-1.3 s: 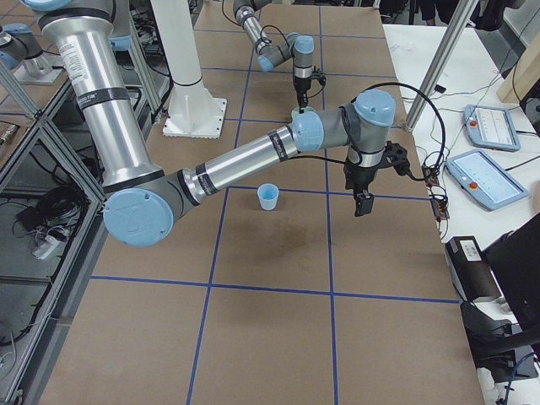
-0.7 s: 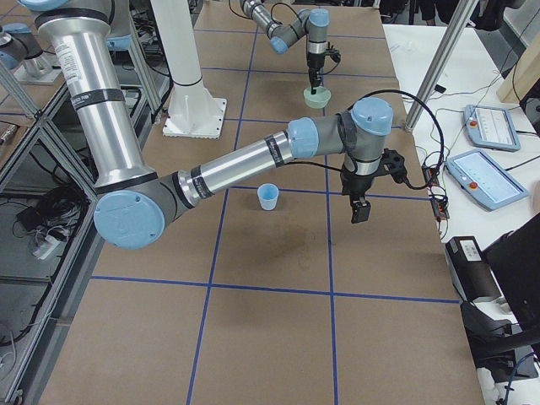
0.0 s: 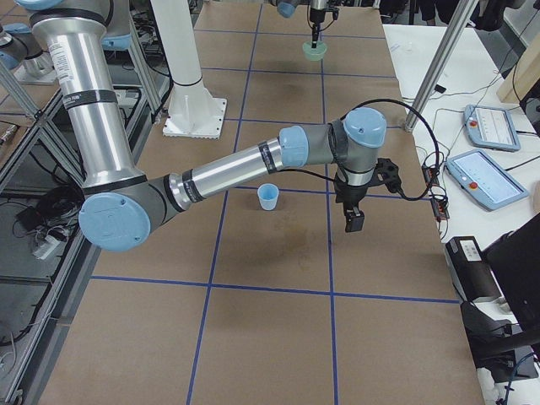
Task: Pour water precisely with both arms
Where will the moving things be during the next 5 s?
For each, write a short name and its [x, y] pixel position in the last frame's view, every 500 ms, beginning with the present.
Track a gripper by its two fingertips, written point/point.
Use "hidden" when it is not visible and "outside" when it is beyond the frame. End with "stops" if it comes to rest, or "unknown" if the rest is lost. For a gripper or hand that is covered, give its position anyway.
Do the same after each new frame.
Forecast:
pale green bowl: [315, 51] [305, 49] [298, 48] stops
robot's left gripper: [313, 50]/[313, 50] [301, 43]/[301, 44] [297, 45]/[297, 45] [296, 45]/[296, 46] [300, 38]/[299, 43] [310, 26]/[309, 32] outside/[317, 2] outside outside outside outside
robot's right gripper: [340, 203]/[349, 230] [339, 204]/[348, 231] [338, 204]/[348, 231] [339, 204]/[348, 231] [338, 206]/[347, 233] [322, 228]/[330, 257] [310, 245]/[317, 274] [306, 247]/[308, 276] [304, 245]/[305, 275] [305, 246]/[304, 276] [303, 251]/[302, 281]

